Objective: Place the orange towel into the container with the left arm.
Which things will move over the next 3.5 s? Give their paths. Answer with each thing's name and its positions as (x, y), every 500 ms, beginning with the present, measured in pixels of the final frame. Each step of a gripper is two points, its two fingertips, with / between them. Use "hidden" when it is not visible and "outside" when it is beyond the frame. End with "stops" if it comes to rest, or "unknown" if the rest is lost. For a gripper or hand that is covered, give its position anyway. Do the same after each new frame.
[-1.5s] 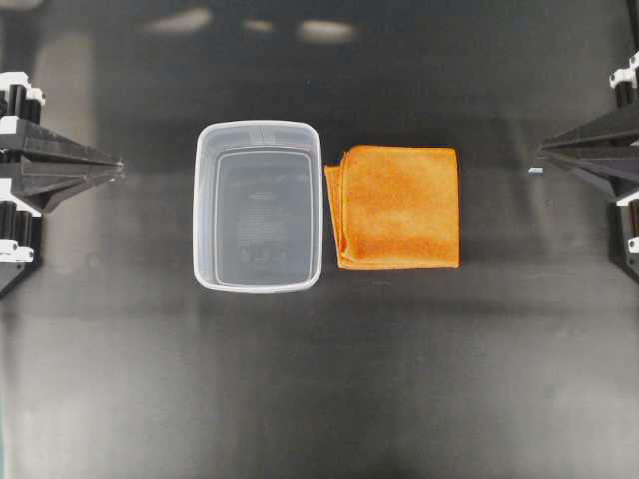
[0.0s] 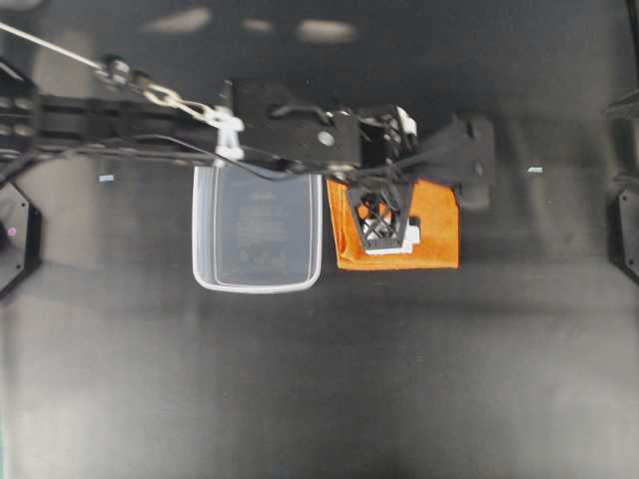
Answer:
orange towel: (394, 208) (396, 209) (398, 211) (341, 200) (257, 199) (260, 203) stops
robot's left gripper: (405, 164)/(408, 229) (404, 187)/(397, 246) (408, 223)/(406, 232) (365, 177)/(363, 189) (250, 196)/(248, 206) (260, 193)/(258, 204) (264, 165)/(253, 234) (250, 123)/(254, 202)
robot's right gripper: (631, 181)/(618, 97) outside outside outside outside stops

